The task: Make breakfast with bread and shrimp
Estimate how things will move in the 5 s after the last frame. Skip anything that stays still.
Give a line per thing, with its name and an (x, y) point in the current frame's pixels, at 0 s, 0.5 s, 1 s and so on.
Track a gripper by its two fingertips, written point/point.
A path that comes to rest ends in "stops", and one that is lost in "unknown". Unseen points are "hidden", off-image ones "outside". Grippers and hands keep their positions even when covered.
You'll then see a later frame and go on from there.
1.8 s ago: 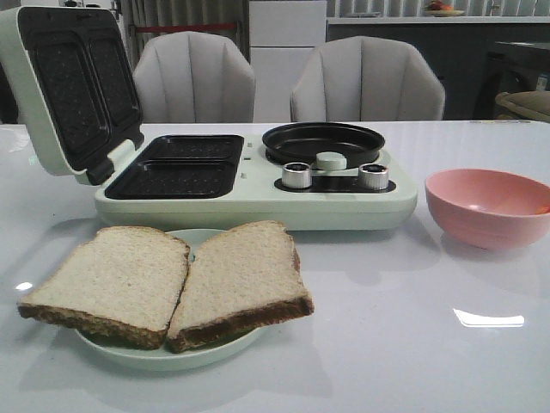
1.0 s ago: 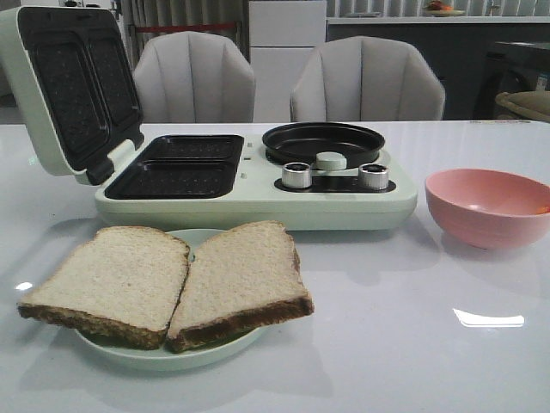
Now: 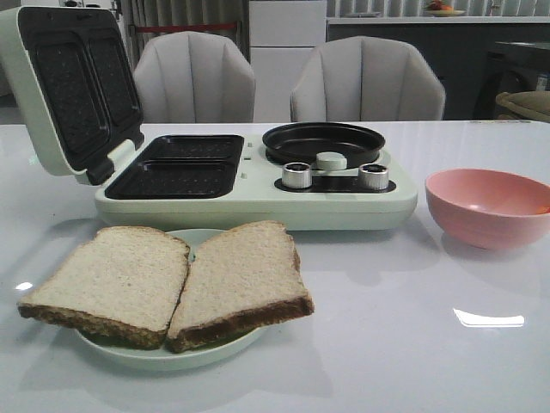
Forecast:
robot's left gripper: outside outside outside outside outside outside outside outside (0, 228)/outside (32, 288)/outside (55, 275)/(23, 353)

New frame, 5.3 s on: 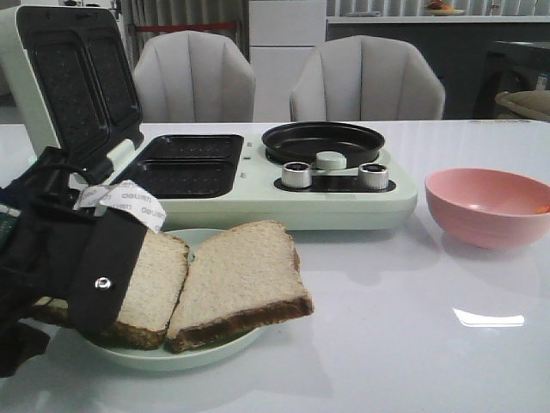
bread slice: (108, 286) (117, 284) (119, 272) (120, 229) (140, 129) (179, 35) (195, 44) (200, 74) (204, 107) (203, 125) (201, 134)
robot's left gripper: (62, 275)/(29, 350) (65, 277)/(39, 333) (56, 279)/(45, 302) (50, 211)/(43, 234) (57, 102)/(56, 125) outside (147, 1)/(151, 19) (158, 40)/(161, 55) (166, 91)/(169, 104) (163, 121)/(165, 133) (154, 137)/(156, 150)

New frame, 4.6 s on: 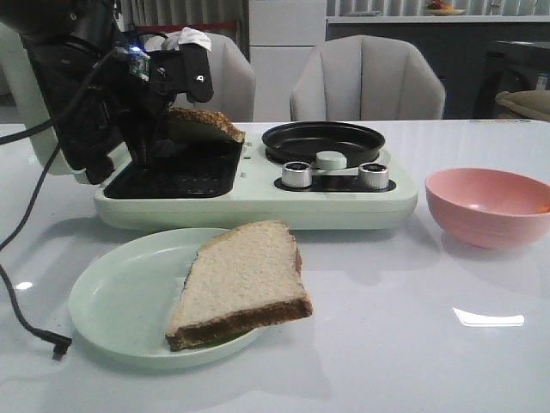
bread slice: (203, 127) (200, 136) (198, 144) (200, 146) stops
robot's left gripper: (161, 124)/(163, 136) (154, 136)/(156, 151) (149, 112)/(157, 155) (141, 82)/(160, 126) (110, 44)/(140, 89) outside outside outside stops

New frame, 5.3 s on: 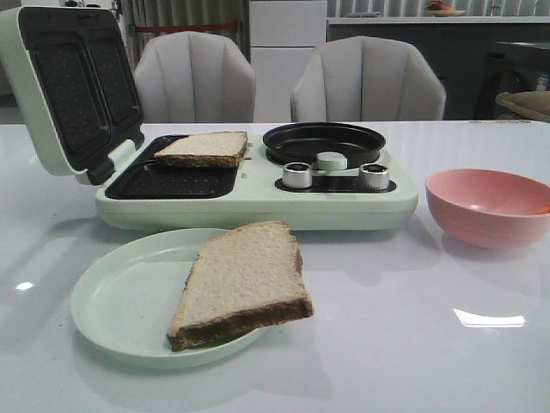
bread slice: (241, 285) (241, 285) (241, 285) (241, 285) (241, 285) (241, 285) (235, 276) (214, 197) (187, 133) (172, 135) (172, 157)
robot's right gripper: outside outside outside (487, 117)/(548, 135) (324, 191)/(370, 217) (276, 222)/(312, 253) (257, 232)/(276, 247) (239, 141)/(256, 158) (213, 74)/(228, 92) (195, 95)/(210, 108) (182, 128)/(213, 141)

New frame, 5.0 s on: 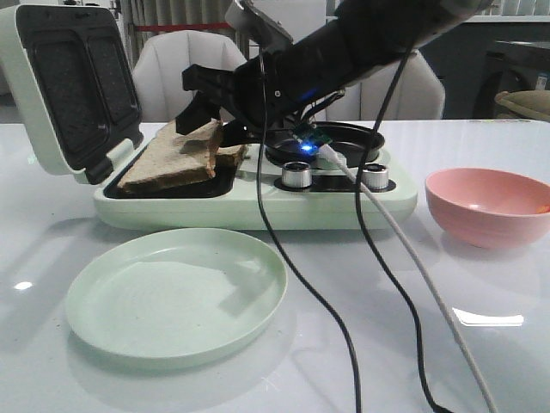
robot's right gripper: (181, 127)/(214, 140) (214, 61)/(250, 63) outside outside outside outside outside stops

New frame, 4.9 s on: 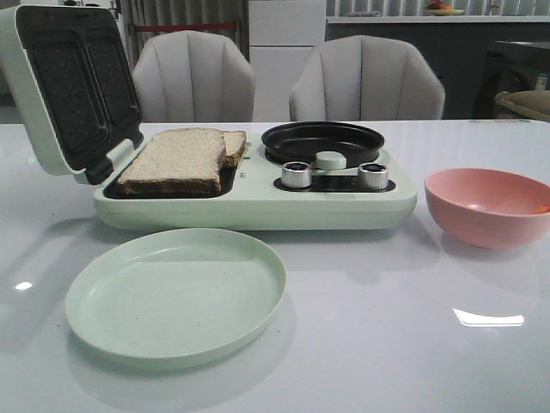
mint green sandwich maker lid: (72, 92) (72, 92) (72, 92) (91, 96) (137, 106) (165, 129) (173, 139) stops
robot's left gripper: outside outside outside/(11, 1) (23, 68)/(47, 43) (122, 48)/(145, 26) (200, 112)/(227, 107) (148, 81)/(175, 86) outside outside stops

